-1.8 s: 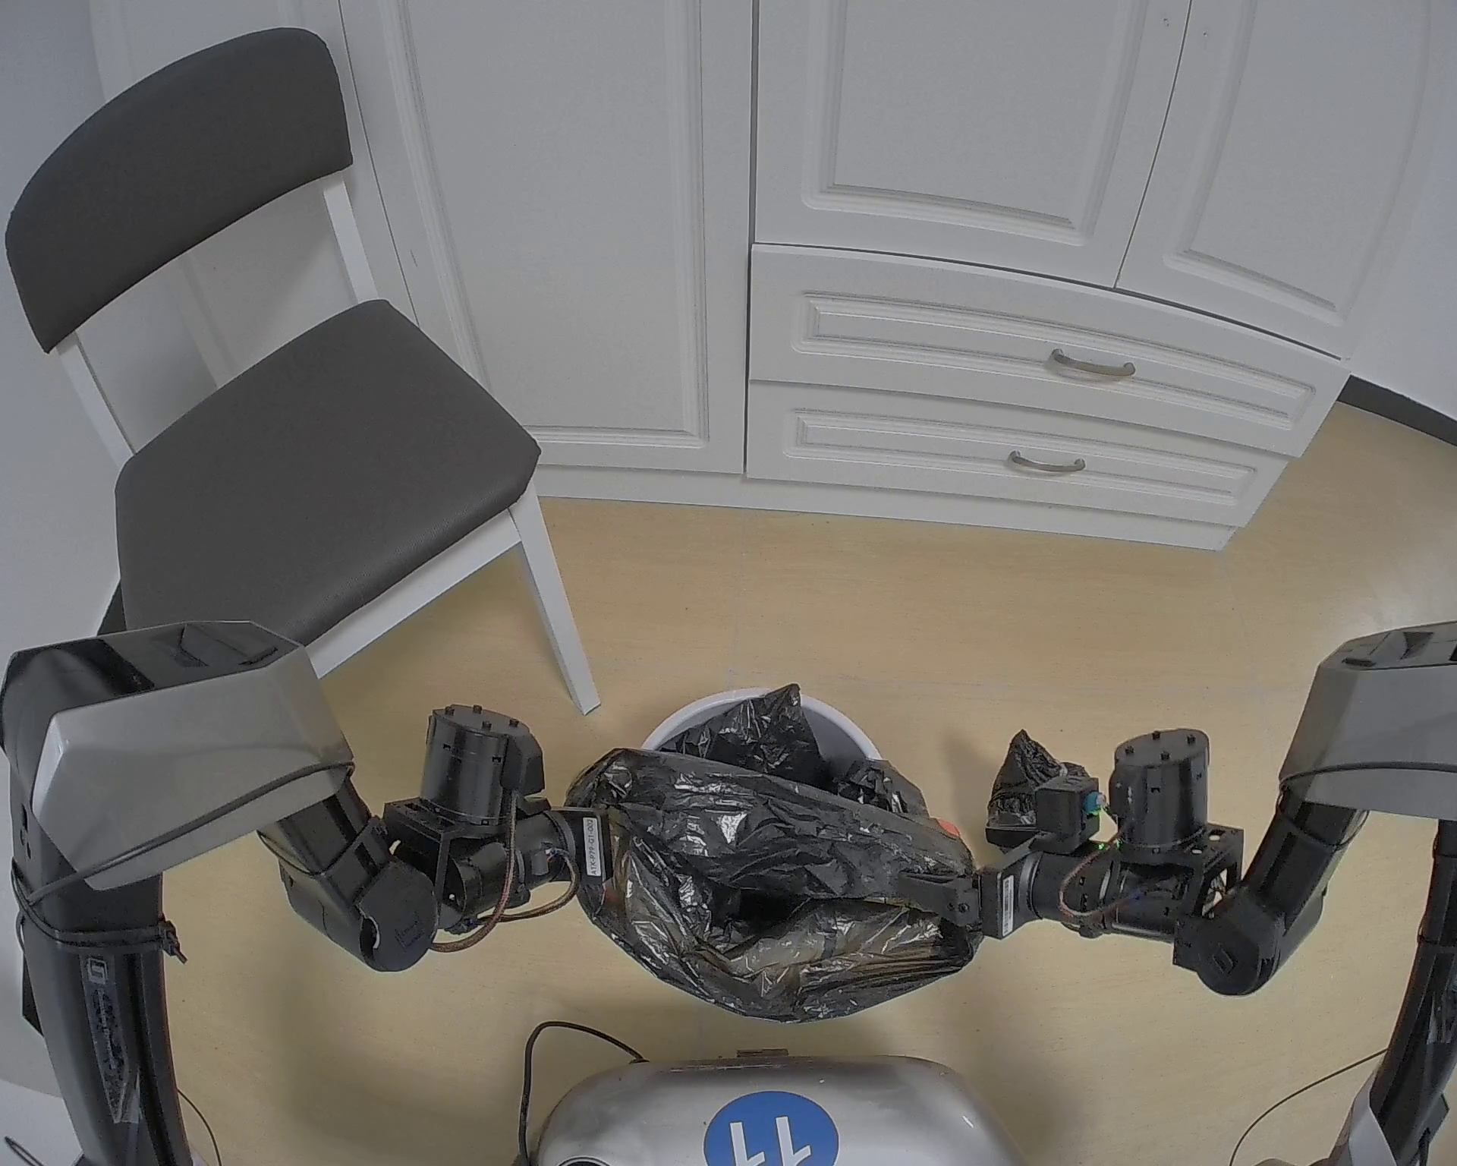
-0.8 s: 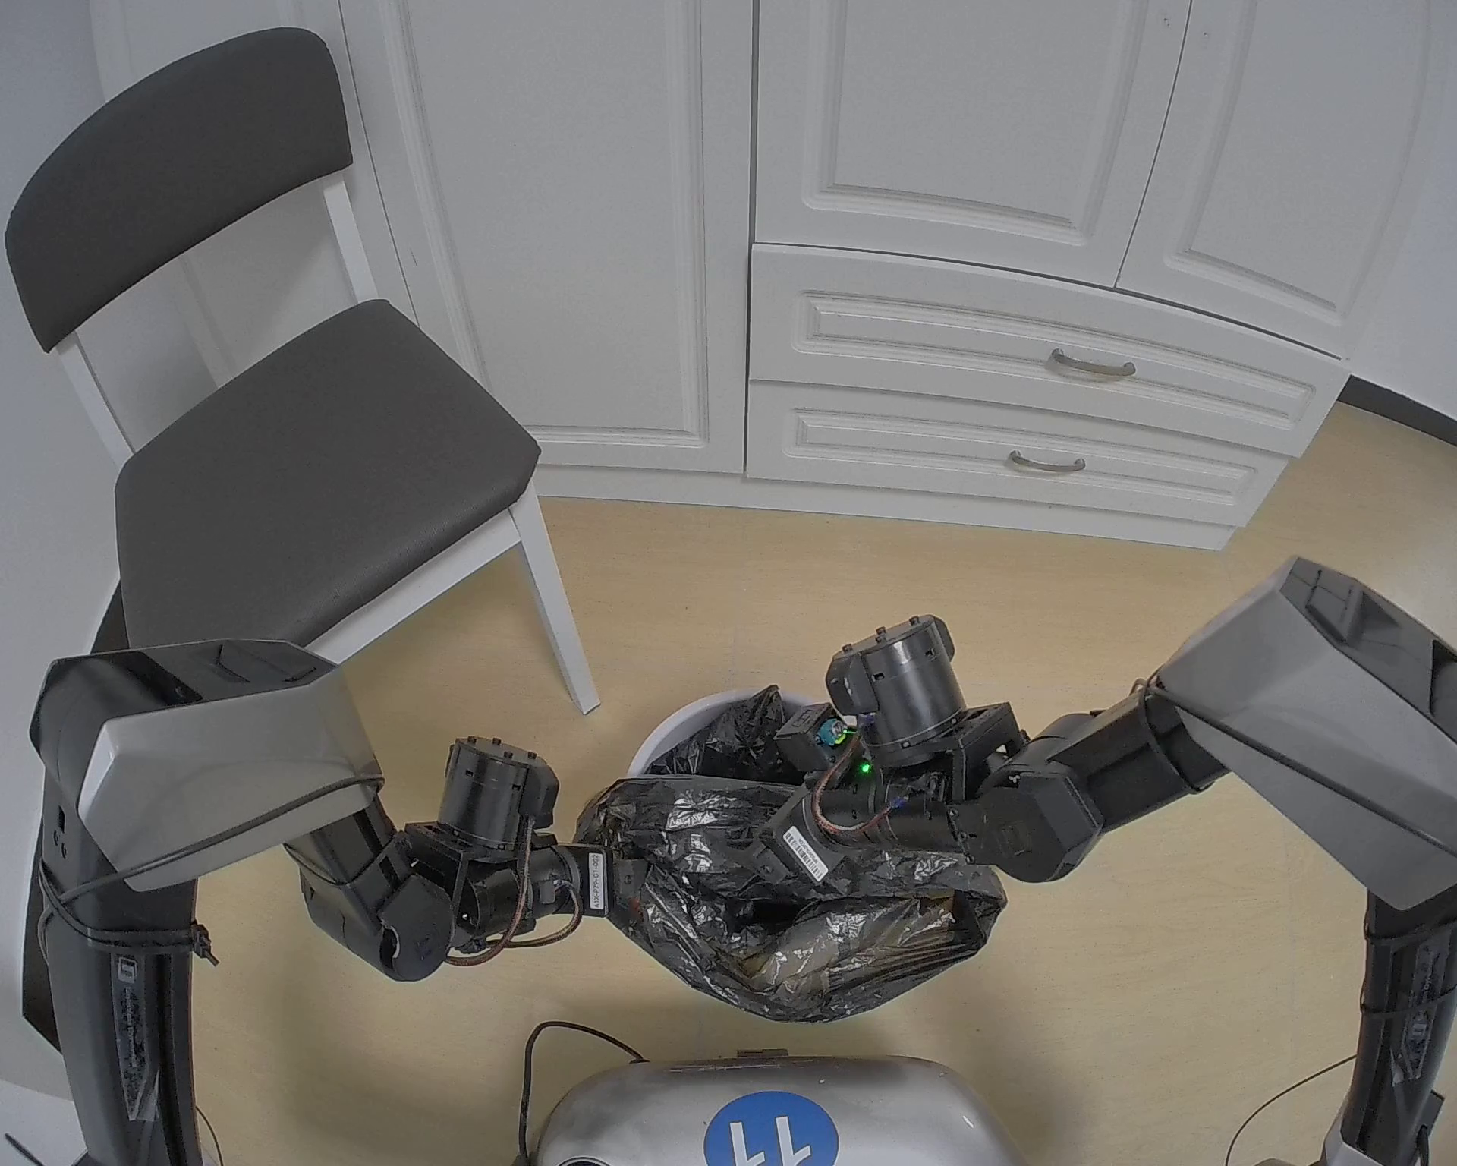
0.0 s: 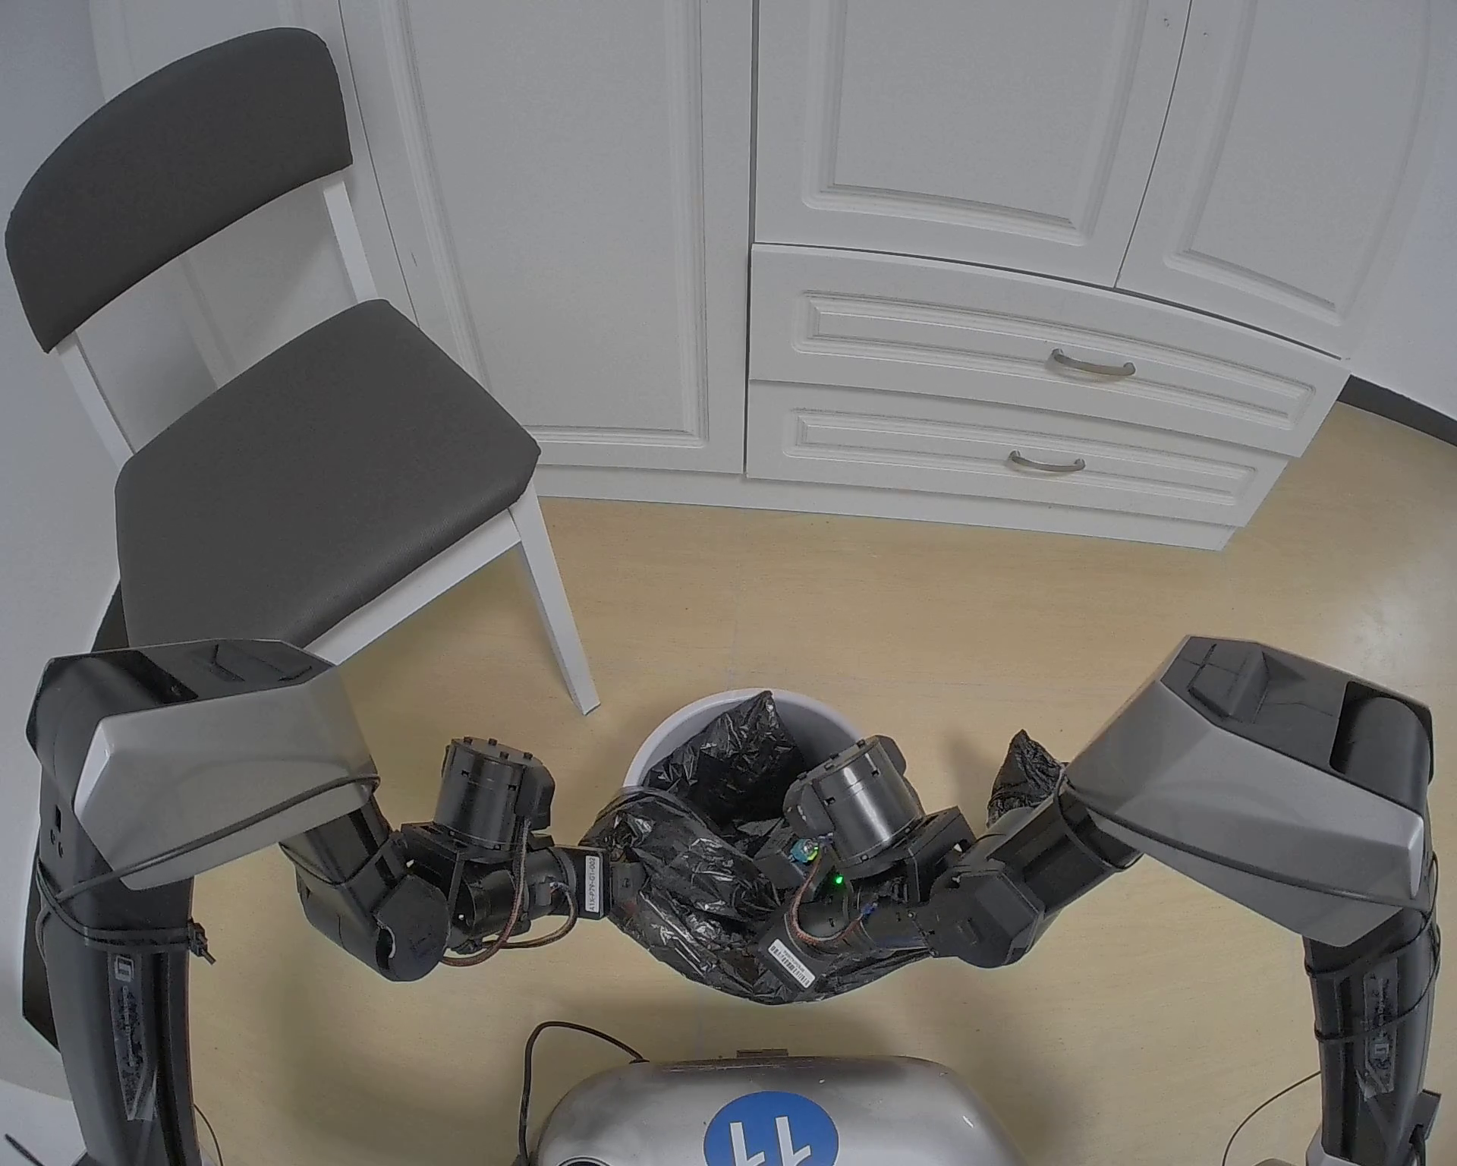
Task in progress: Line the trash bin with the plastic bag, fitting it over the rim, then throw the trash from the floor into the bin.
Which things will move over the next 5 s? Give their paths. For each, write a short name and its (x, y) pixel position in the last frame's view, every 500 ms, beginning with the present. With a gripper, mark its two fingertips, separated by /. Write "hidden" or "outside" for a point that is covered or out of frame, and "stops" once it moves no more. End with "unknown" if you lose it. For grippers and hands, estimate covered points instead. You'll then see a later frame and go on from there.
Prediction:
black plastic bag: (763, 861) (759, 861) (757, 861) (762, 861) (759, 844) (754, 809) (754, 810) (754, 827) (757, 825) (761, 812) (761, 804)
robot's left gripper: (539, 854)/(641, 865) (538, 848)/(639, 858) (537, 846)/(639, 856) (536, 842)/(637, 851) (512, 814)/(614, 820) (507, 803)/(609, 807) (507, 801)/(609, 805) (509, 793)/(611, 796) (517, 782)/(618, 777) (520, 784)/(620, 778) (507, 773)/(605, 764)
robot's right gripper: (762, 922)/(765, 917) (733, 874)/(738, 871) (726, 816)/(731, 813) (735, 830)/(739, 828) (745, 767)/(750, 765) (746, 676)/(752, 675) (723, 680)/(793, 662) (772, 669)/(877, 624) (819, 817)/(912, 747) (870, 747)/(963, 703) (868, 688)/(963, 669)

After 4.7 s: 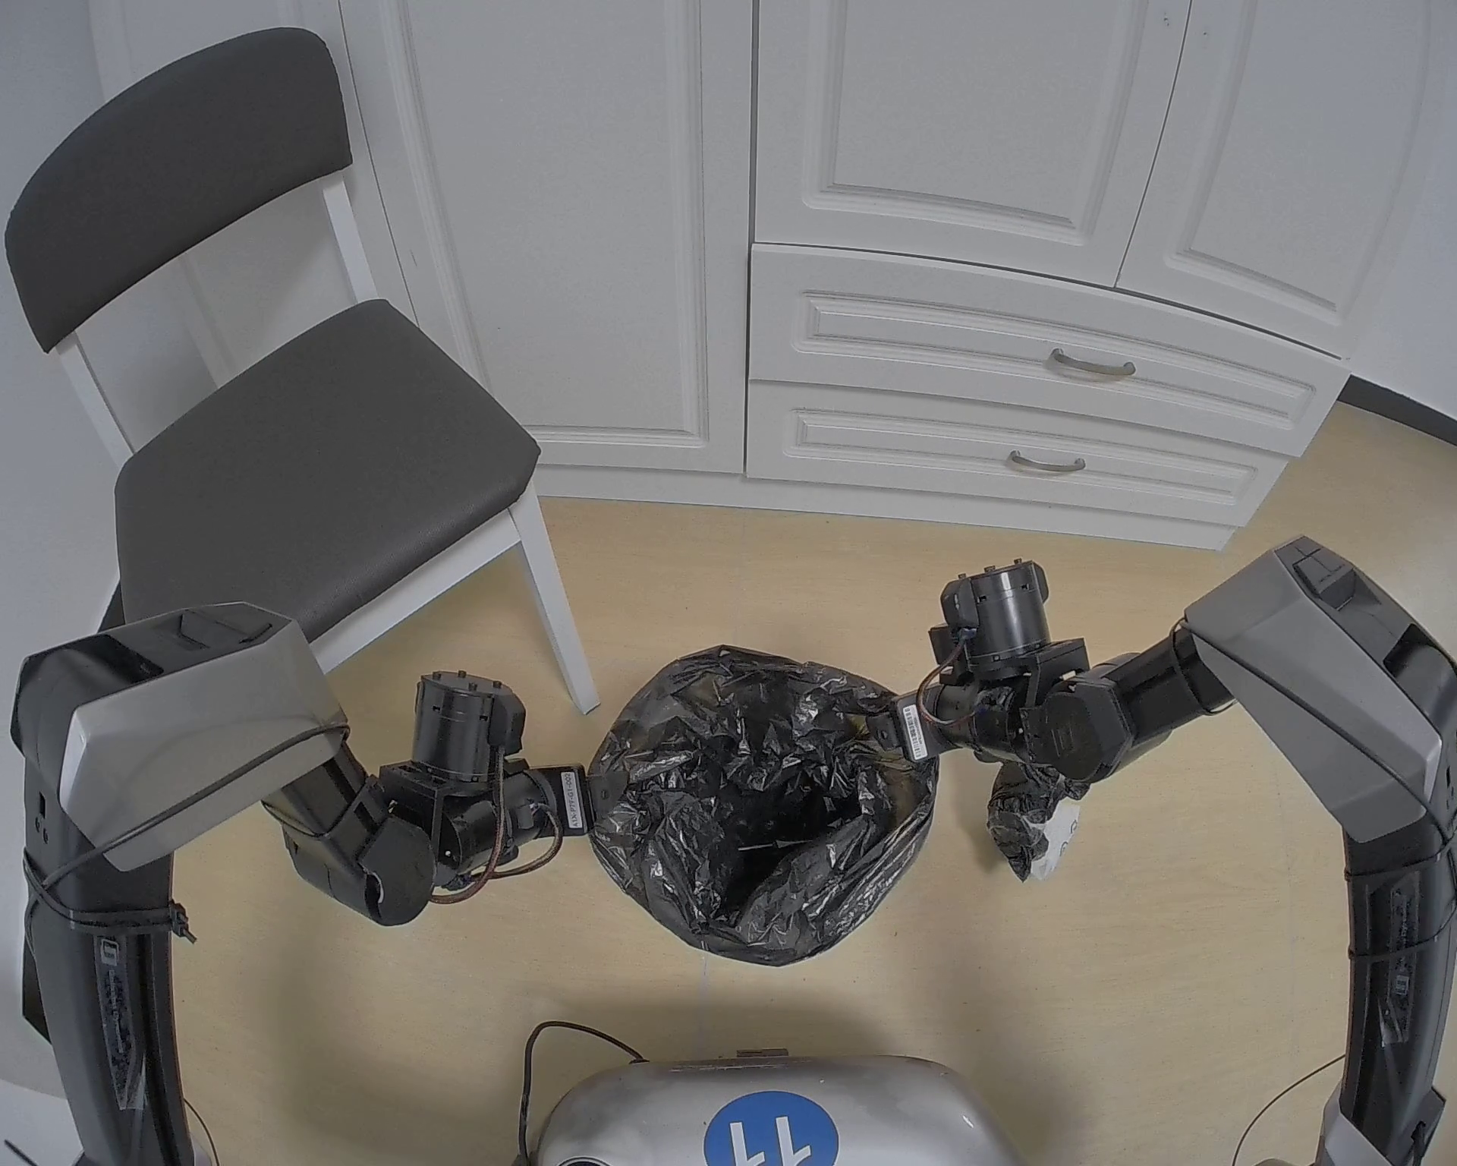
black plastic bag: (763, 802) (760, 806) (769, 817) (778, 827) (781, 823) (776, 796) (770, 770) stops
white round trash bin: (763, 809) (763, 809) (768, 813) (773, 817) (775, 812) (773, 792) (771, 772) stops
robot's left gripper: (519, 783)/(618, 776) (501, 779)/(598, 769) (499, 785)/(596, 773) (499, 786)/(598, 778) (499, 782)/(598, 775) (499, 780)/(599, 772) (500, 776)/(600, 767) (513, 778)/(614, 770) (538, 788)/(637, 775) (532, 828)/(629, 818) (541, 839)/(636, 830)
robot's right gripper: (876, 721)/(970, 686) (867, 715)/(961, 694) (881, 721)/(979, 692) (900, 802)/(996, 766) (898, 882)/(989, 844) (830, 872)/(926, 844) (776, 829)/(875, 819) (796, 838)/(898, 825) (795, 828)/(902, 809) (780, 836)/(887, 808) (801, 834)/(906, 798)

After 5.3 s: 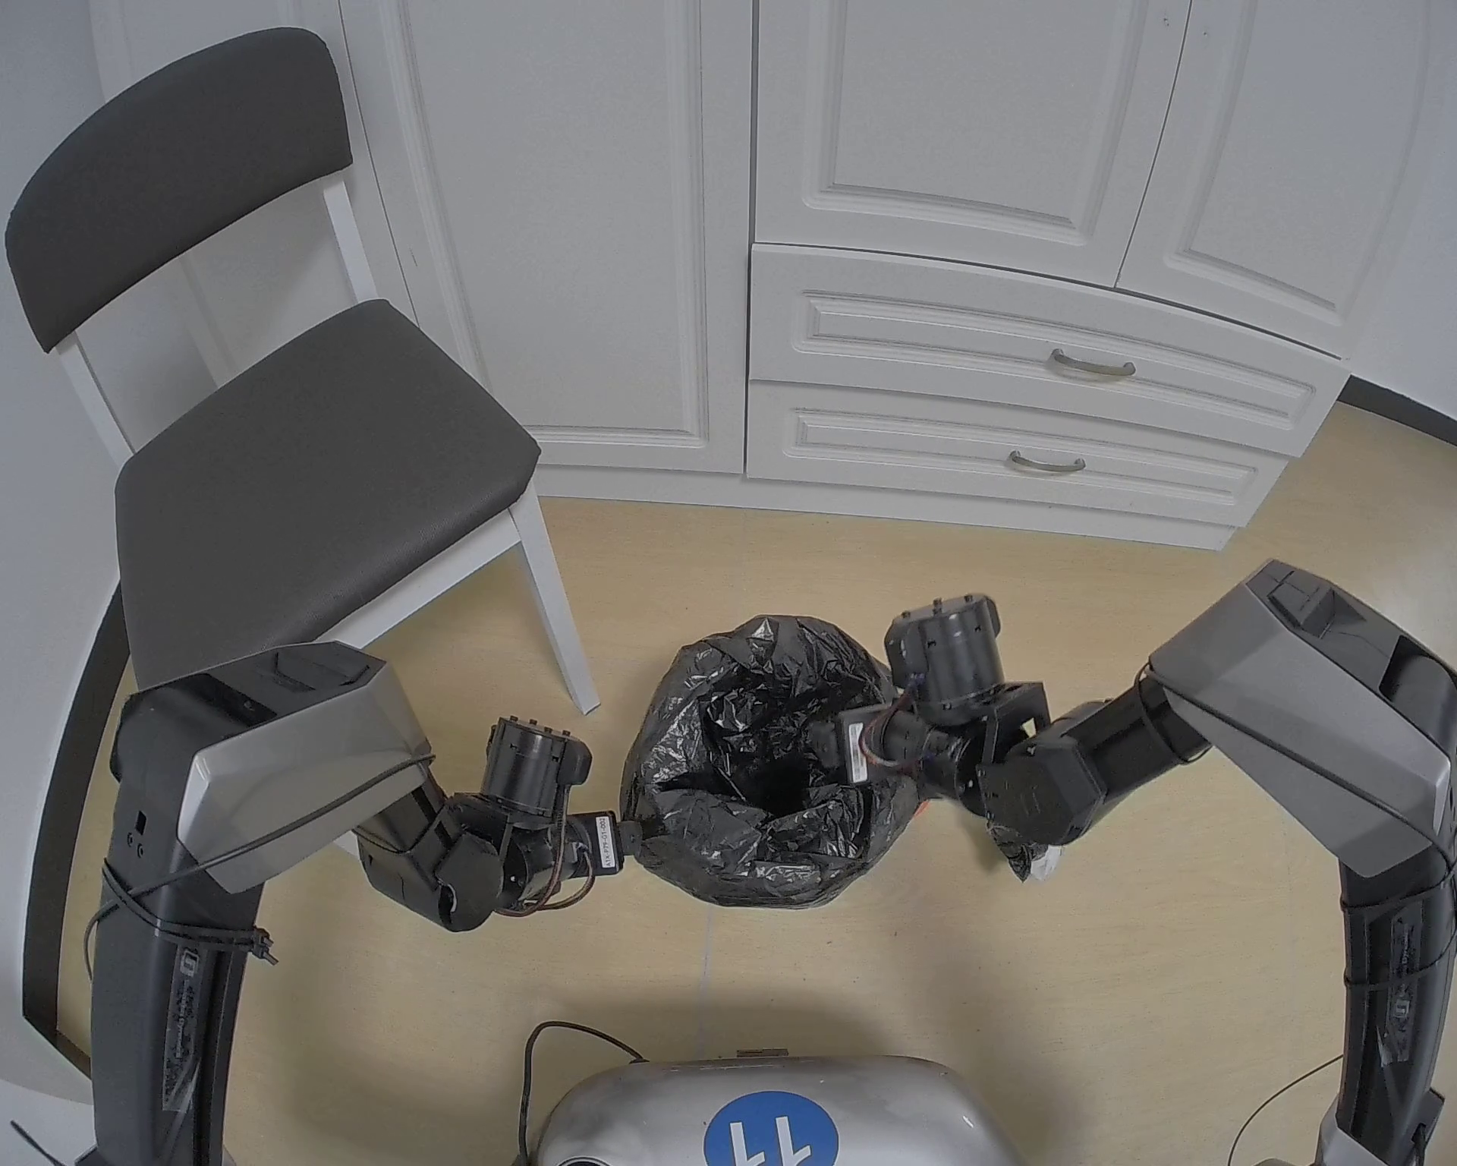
robot's right gripper: (822, 725)/(927, 704) (902, 694)/(999, 689) (917, 721)/(1012, 714) (909, 757)/(1001, 749) (919, 742)/(1013, 735) (841, 718)/(950, 698) (756, 779)/(861, 747) (732, 860)/(830, 813) (721, 775)/(820, 737) (704, 739)/(800, 716) (711, 757)/(806, 734)

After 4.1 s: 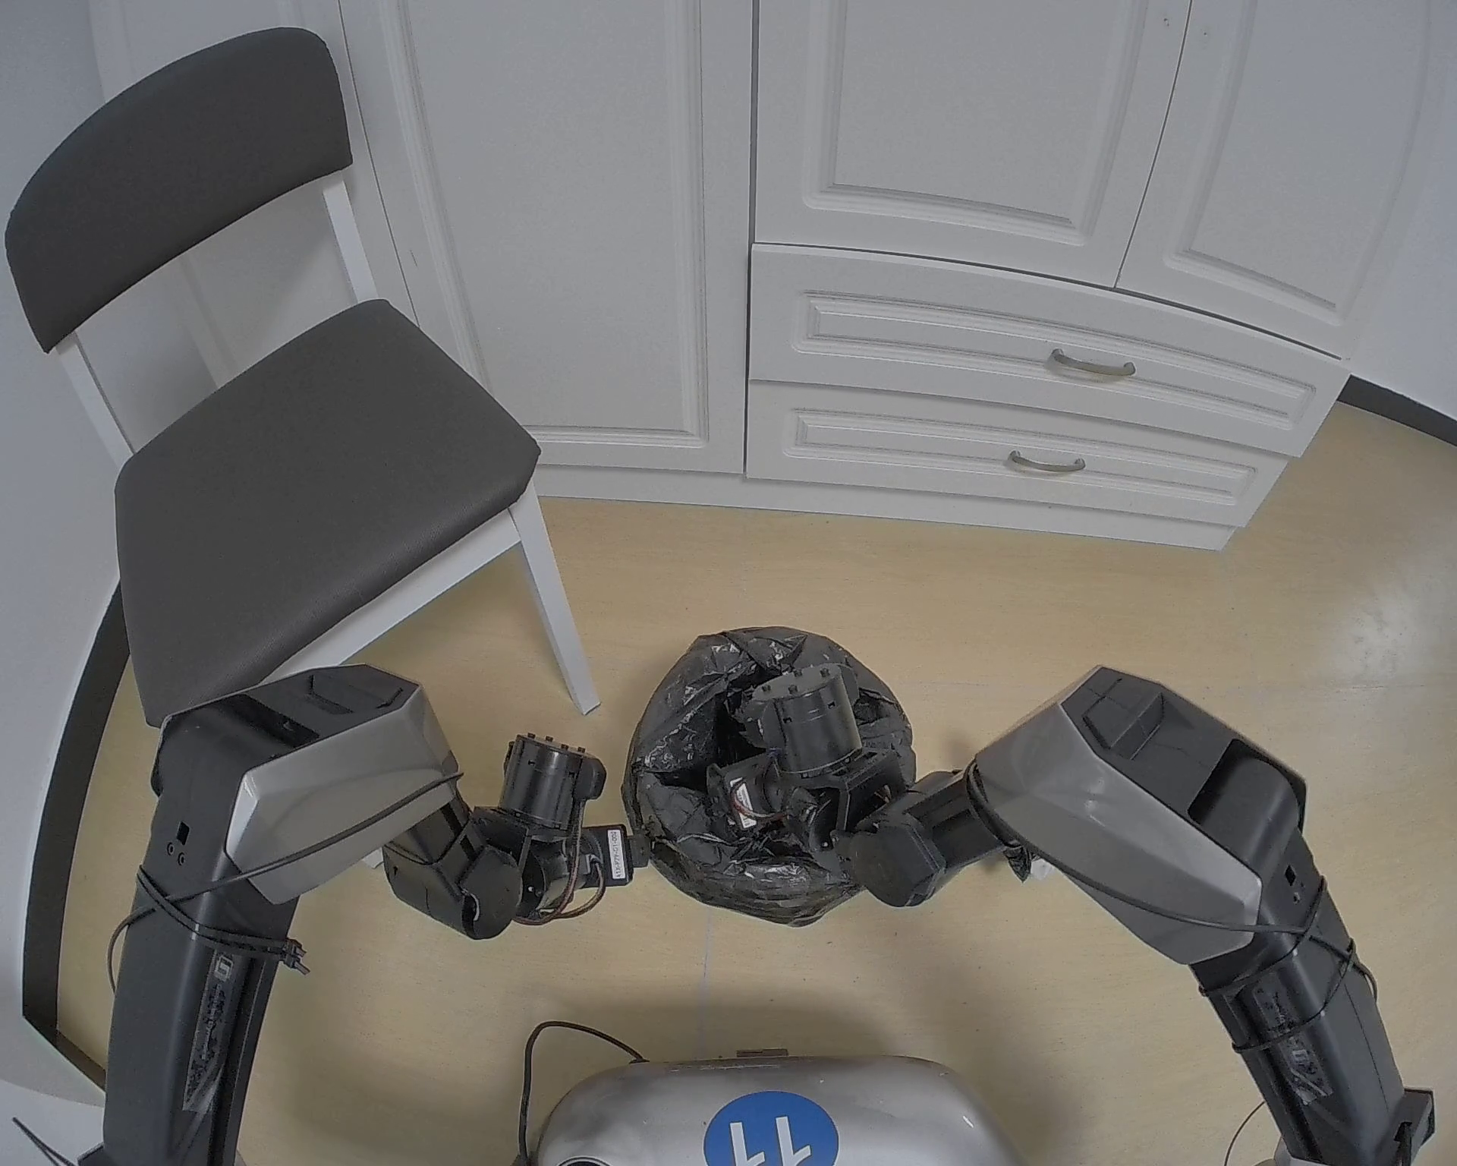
robot's right gripper: (720, 769)/(818, 733) (703, 746)/(799, 723) (716, 750)/(810, 728) (734, 685)/(833, 667) (723, 696)/(820, 681) (728, 712)/(825, 695) (783, 727)/(889, 690) (868, 743)/(970, 711) (877, 755)/(974, 738) (851, 762)/(952, 745) (854, 792)/(960, 769)

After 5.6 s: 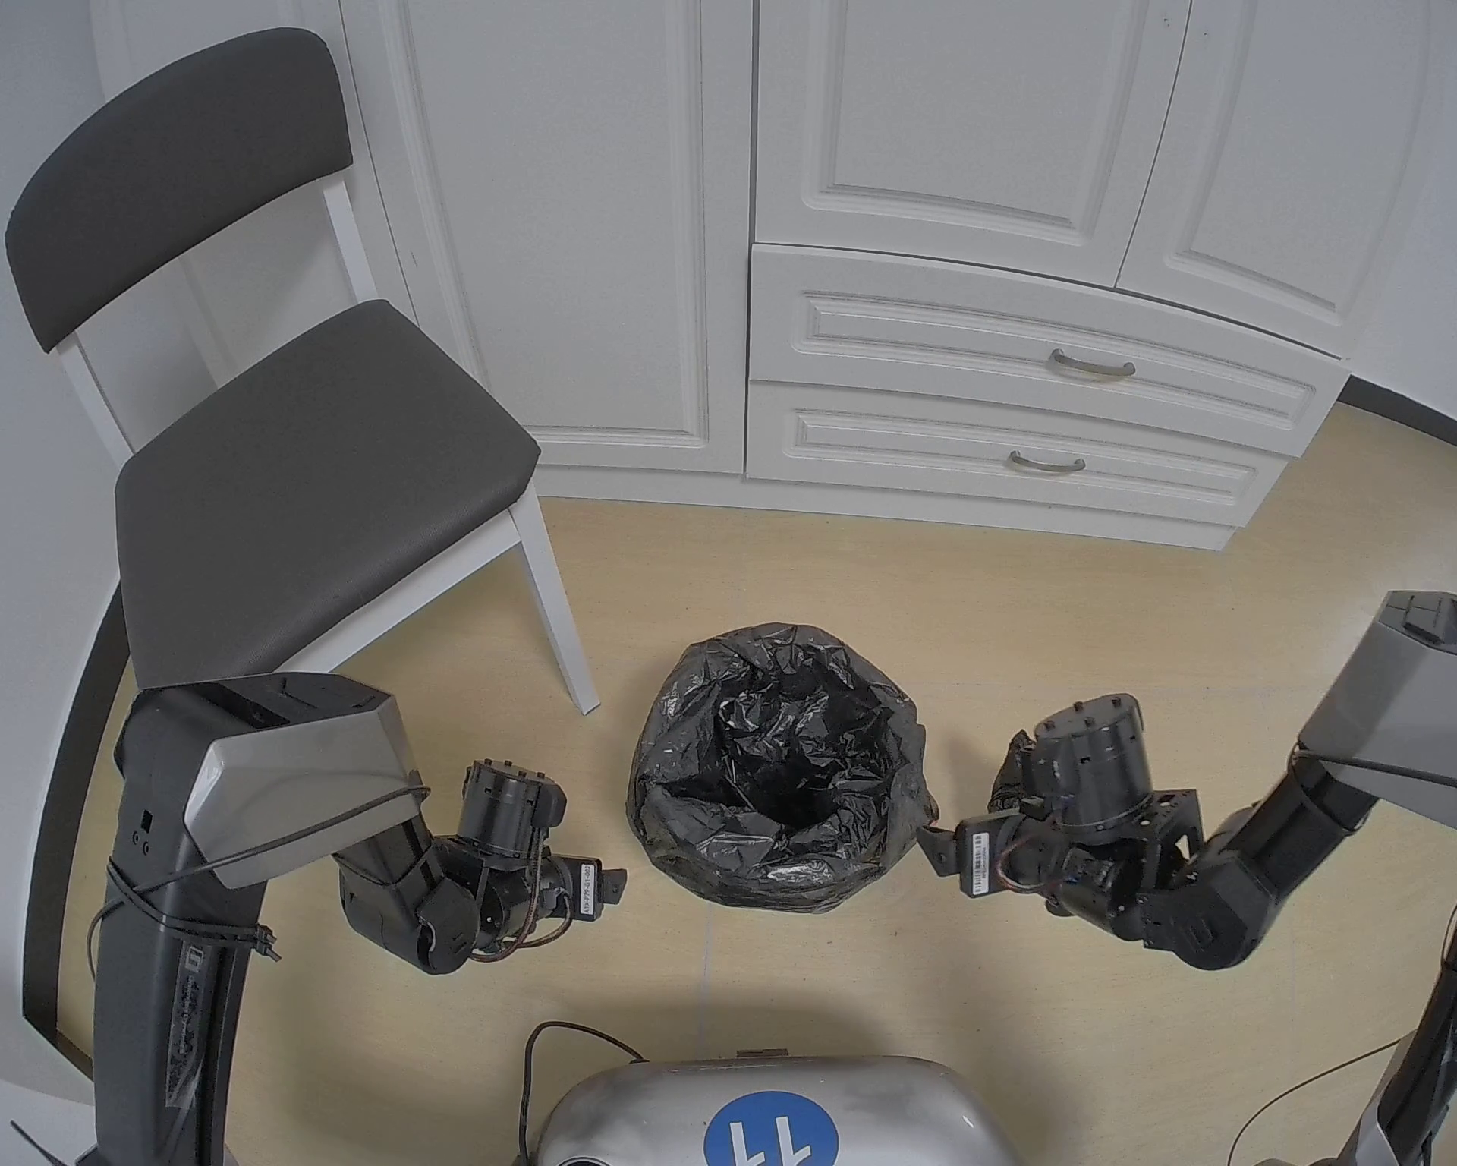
crumpled black and white trash: (1036, 806) (1036, 806) (1036, 806) (1036, 806) (1036, 806) (1036, 806) (1036, 806) (1036, 809) (1037, 818) (1038, 826) (1044, 834)
robot's left gripper: (523, 862)/(620, 873) (523, 854)/(618, 863) (515, 858)/(611, 868) (497, 864)/(597, 876) (452, 901)/(556, 924) (382, 840)/(496, 876) (344, 793)/(465, 838) (316, 742)/(440, 786) stops
robot's right gripper: (929, 830)/(1038, 807) (1029, 825)/(1133, 811) (1080, 828)/(1178, 814) (1098, 797)/(1188, 783) (1096, 769)/(1176, 745) (1148, 696)/(1228, 668) (1138, 688)/(1218, 661) (1042, 733)/(1113, 722) (1018, 765)/(1082, 752) (1009, 801)/(1072, 786) (1013, 824)/(1075, 809)

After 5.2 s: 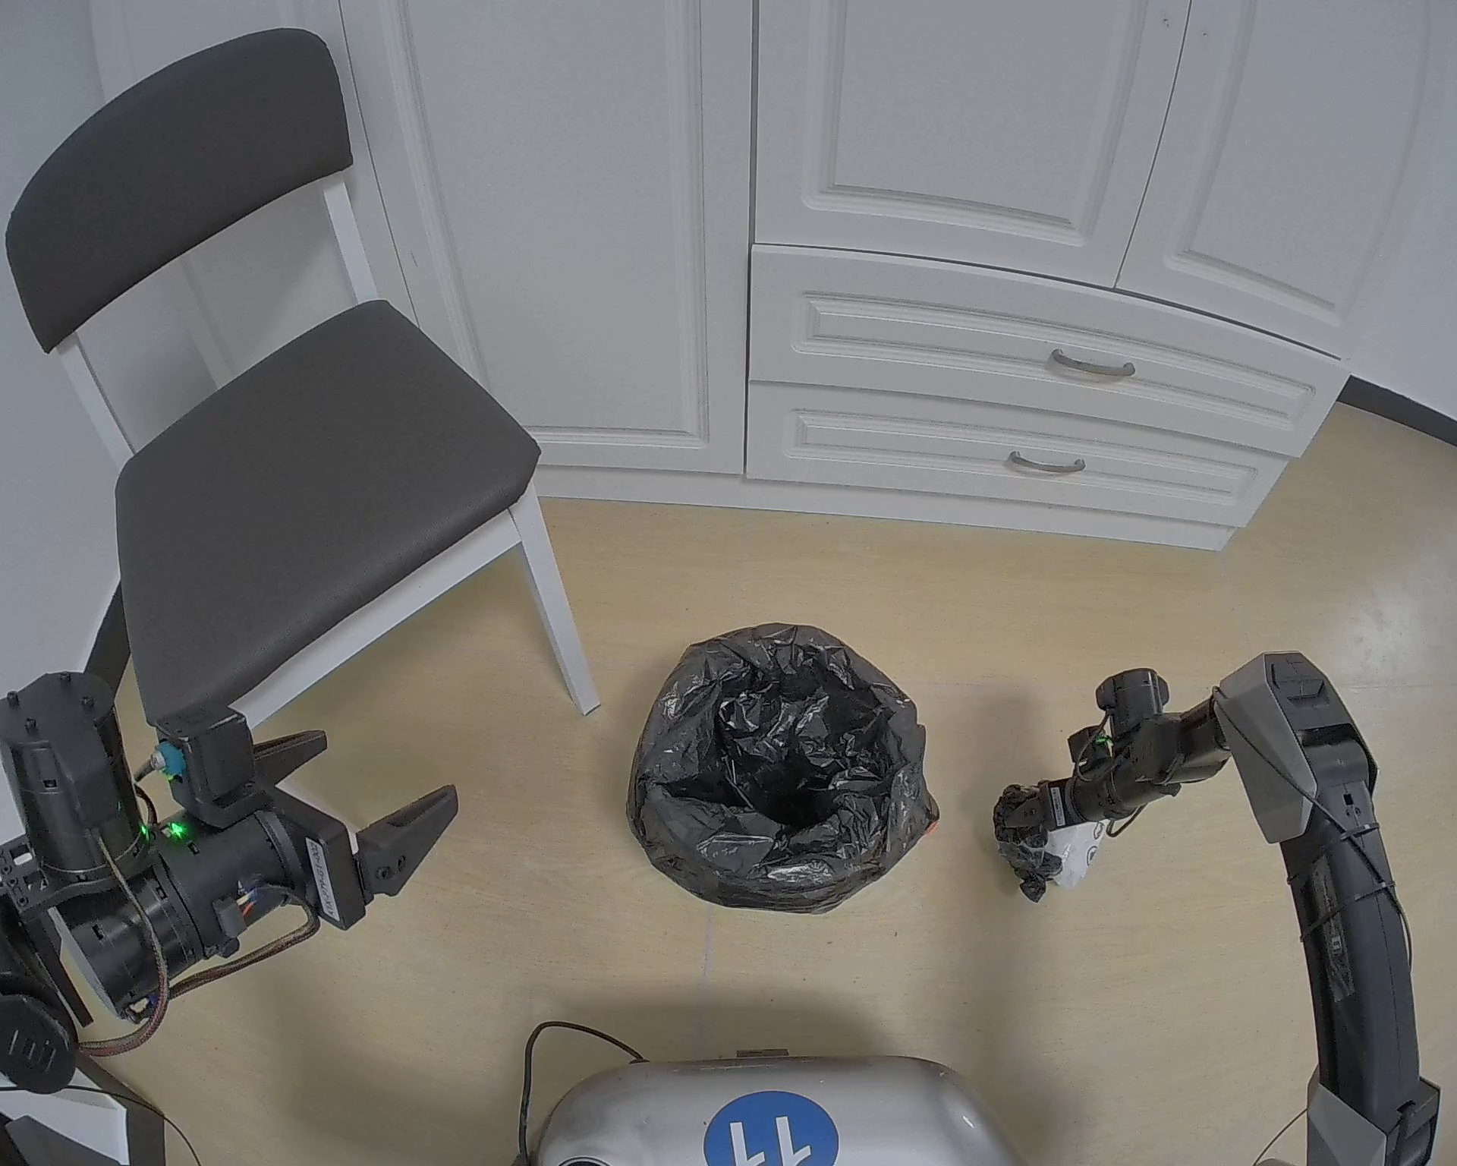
crumpled black and white trash: (1047, 838) (1047, 838) (1049, 838) (1059, 836) (1091, 707) (1124, 578) (1156, 449) (1029, 481) (1005, 593) (928, 568) (817, 638)
robot's left gripper: (323, 741)/(448, 792) (318, 736)/(445, 786) (312, 728)/(439, 777) (302, 714)/(430, 762) (274, 680)/(405, 726) (238, 656)/(370, 693) (203, 630)/(336, 665) (164, 608)/(295, 643) (107, 567)/(235, 598) (57, 531)/(180, 554) (38, 526)/(158, 544)
robot's right gripper: (1013, 823)/(1076, 810) (1014, 824)/(1077, 811) (1020, 822)/(1072, 813) (1046, 820)/(1051, 819) (1073, 726)/(1078, 725) (1115, 551)/(1121, 549) (1150, 426)/(1157, 423) (1024, 452)/(1031, 450) (1030, 552)/(1035, 556) (920, 509)/(926, 518) (818, 603)/(824, 610)

